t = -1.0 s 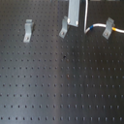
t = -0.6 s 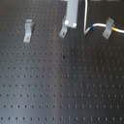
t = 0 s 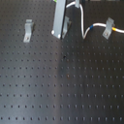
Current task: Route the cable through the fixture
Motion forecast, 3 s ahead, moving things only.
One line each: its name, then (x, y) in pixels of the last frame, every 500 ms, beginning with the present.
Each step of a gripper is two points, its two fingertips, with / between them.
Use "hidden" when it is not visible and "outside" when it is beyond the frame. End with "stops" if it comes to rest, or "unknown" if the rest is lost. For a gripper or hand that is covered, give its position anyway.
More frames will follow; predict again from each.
white cable with colored bands: (85, 32) (83, 32) (82, 31) (81, 30) (80, 29) (78, 28) (77, 27)
robot gripper: (77, 7)/(78, 6) (70, 11)/(72, 9) (65, 12)/(67, 10) (62, 12)/(63, 10) (61, 12)/(62, 10) (59, 14)/(60, 12) (57, 15)/(58, 14)

